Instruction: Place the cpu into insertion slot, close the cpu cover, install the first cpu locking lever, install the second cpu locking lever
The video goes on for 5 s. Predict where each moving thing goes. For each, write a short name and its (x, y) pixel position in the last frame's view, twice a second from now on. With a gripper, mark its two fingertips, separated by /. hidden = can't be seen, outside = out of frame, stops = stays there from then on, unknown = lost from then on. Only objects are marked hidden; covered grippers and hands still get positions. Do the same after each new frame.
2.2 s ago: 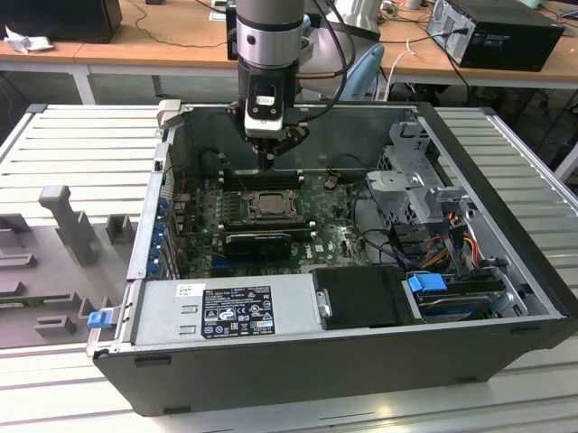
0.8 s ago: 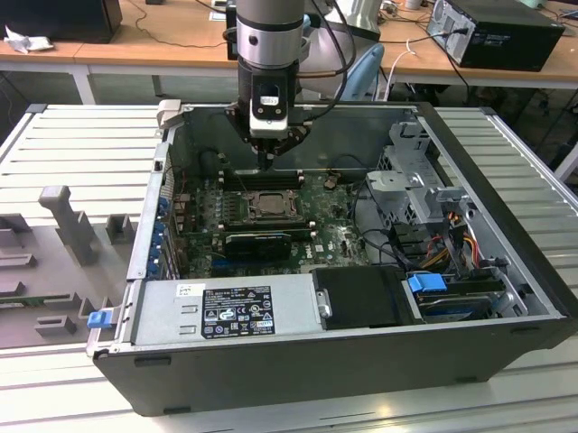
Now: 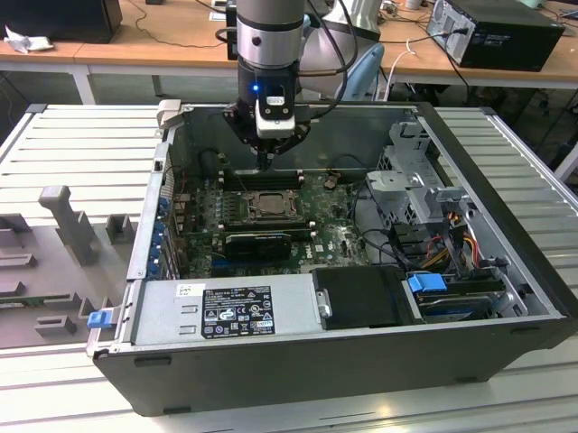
gripper: (264, 169)/(264, 169) (264, 169)/(263, 169) (263, 169)/(263, 169) (263, 169)/(263, 169) (263, 169)/(262, 169) (262, 169)/(262, 169) (262, 169)/(261, 169) (262, 169)/(261, 169) (261, 170)/(261, 170) (259, 171)/(259, 171) (250, 171)/(249, 171)

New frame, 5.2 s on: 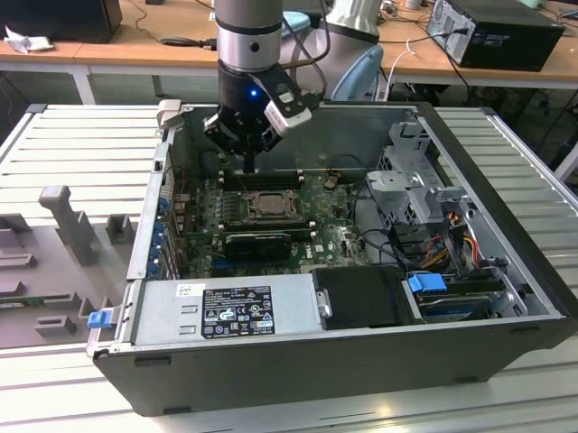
metal CPU locking lever: (240, 180) (240, 180) (240, 180) (240, 180) (240, 180) (242, 180) (247, 180) (253, 181) (260, 183) (266, 184) (266, 184)
gripper: (248, 172)/(248, 172) (239, 174)/(239, 174) (227, 176)/(227, 176) (223, 177)/(223, 177) (224, 173)/(223, 173) (227, 172)/(226, 172) (241, 172)/(240, 172) (259, 172)/(259, 173) (266, 172)/(266, 172) (266, 176)/(266, 176) (267, 180)/(266, 180)

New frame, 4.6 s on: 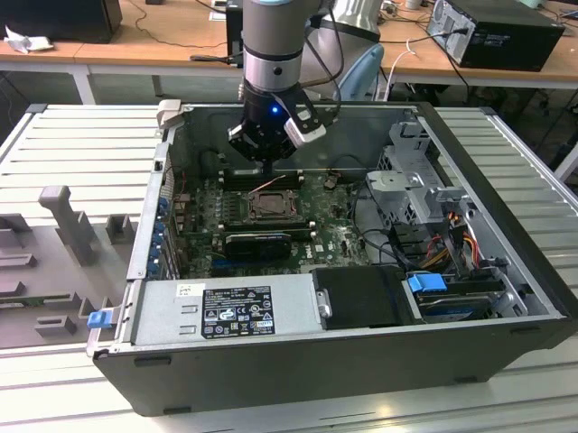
gripper: (266, 177)/(266, 177) (267, 180)/(267, 180) (270, 179)/(270, 179) (272, 179)/(271, 179) (275, 179)/(275, 180) (277, 180)/(277, 180) (277, 181)/(277, 181) (277, 182)/(277, 182) stops

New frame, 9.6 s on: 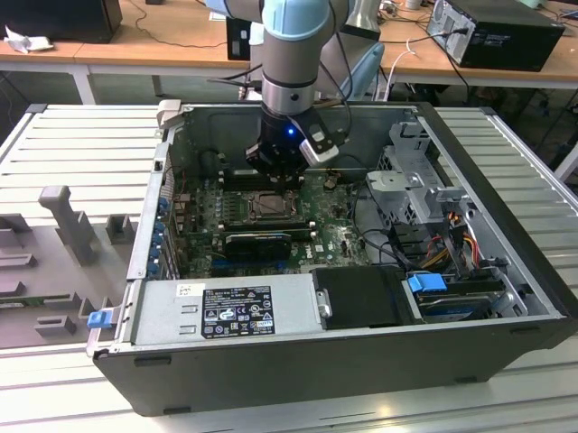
gripper: (280, 191)/(279, 191) (280, 185)/(280, 185) (280, 185)/(280, 185) (281, 185)/(280, 185) (281, 186)/(280, 186) (281, 187)/(281, 187) (281, 187)/(281, 187) (281, 186)/(281, 186) (282, 183)/(281, 183) (282, 175)/(282, 175) (283, 168)/(283, 168)

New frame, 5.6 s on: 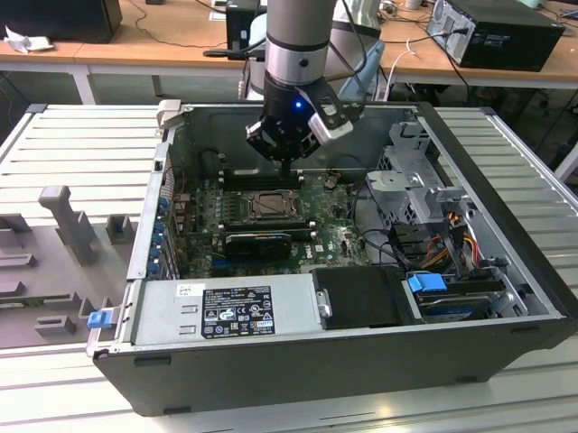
gripper: (284, 176)/(284, 176) (285, 181)/(284, 181) (285, 187)/(285, 187) (285, 192)/(284, 192) (281, 194)/(281, 194) (280, 195)/(279, 195) (280, 200)/(279, 200) (279, 203)/(279, 203) (273, 206)/(272, 206) (266, 208)/(266, 209) (264, 209)/(264, 209)

